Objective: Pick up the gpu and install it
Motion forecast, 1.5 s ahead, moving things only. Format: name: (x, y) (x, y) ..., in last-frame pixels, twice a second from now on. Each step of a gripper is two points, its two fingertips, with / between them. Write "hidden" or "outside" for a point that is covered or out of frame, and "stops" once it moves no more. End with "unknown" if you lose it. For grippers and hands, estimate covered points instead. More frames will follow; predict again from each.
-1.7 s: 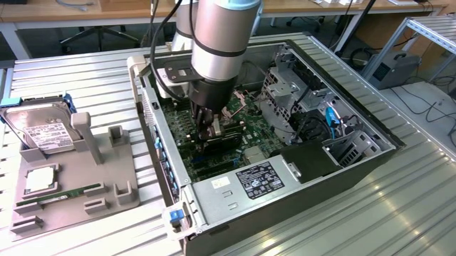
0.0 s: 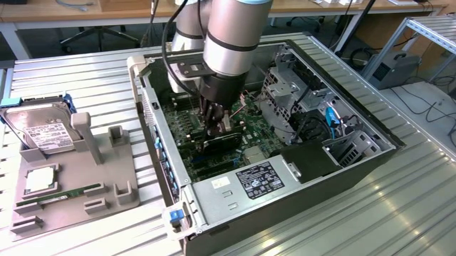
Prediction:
gripper: (207, 138)/(207, 138) (216, 135)/(216, 135) (223, 133)/(223, 133) (228, 132)/(228, 132)

